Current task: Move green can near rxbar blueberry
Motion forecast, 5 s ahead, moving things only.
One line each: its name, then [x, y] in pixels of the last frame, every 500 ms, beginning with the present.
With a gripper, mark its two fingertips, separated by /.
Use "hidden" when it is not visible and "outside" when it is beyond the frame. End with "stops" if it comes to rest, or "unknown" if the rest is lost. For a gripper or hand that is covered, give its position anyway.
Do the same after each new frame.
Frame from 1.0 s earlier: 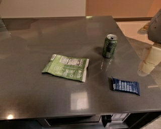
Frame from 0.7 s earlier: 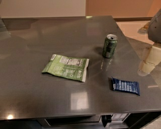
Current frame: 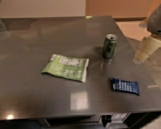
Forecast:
green soda can: [110, 46] [110, 46] [110, 46] [110, 46] [110, 46] [111, 46] [113, 47] [119, 48] [124, 51] [127, 59] [128, 63]
robot gripper: [136, 62]/[140, 26] [127, 54]/[133, 24] [117, 49]/[125, 25] [113, 49]/[119, 28] [108, 49]/[113, 32] [109, 47]/[111, 39] [111, 48]/[114, 40] [118, 49]/[120, 41] [124, 52]/[126, 44] [126, 61]/[128, 51] [127, 66]/[129, 55]

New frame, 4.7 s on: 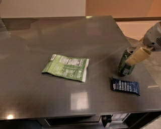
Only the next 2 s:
green soda can: [128, 61] [128, 64] [128, 66] stops
robot gripper: [127, 63]/[129, 53] [127, 67]/[129, 56] [127, 68]/[129, 58] [127, 71]/[131, 55] [128, 77]/[136, 47]

